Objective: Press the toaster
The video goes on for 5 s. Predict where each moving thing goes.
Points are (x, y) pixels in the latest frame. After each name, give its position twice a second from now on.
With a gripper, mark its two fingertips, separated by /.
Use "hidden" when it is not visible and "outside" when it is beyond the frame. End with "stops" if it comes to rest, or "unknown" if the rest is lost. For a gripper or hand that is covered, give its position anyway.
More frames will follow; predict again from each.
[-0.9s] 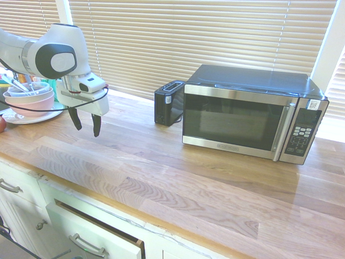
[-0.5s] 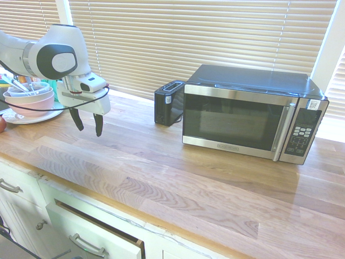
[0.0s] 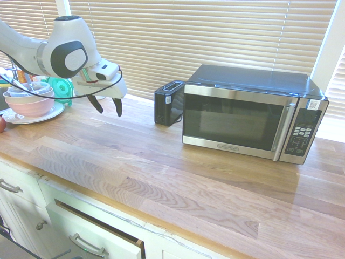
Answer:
gripper: (119, 113)/(102, 110) (138, 94)/(121, 93) (151, 83)/(136, 81) (156, 86)/(142, 82) (165, 84)/(149, 81) (168, 83)/(152, 81) (168, 84)/(153, 82) (165, 87)/(157, 86) (162, 88)/(160, 88) (160, 89)/(160, 89) (161, 95)/(161, 95)

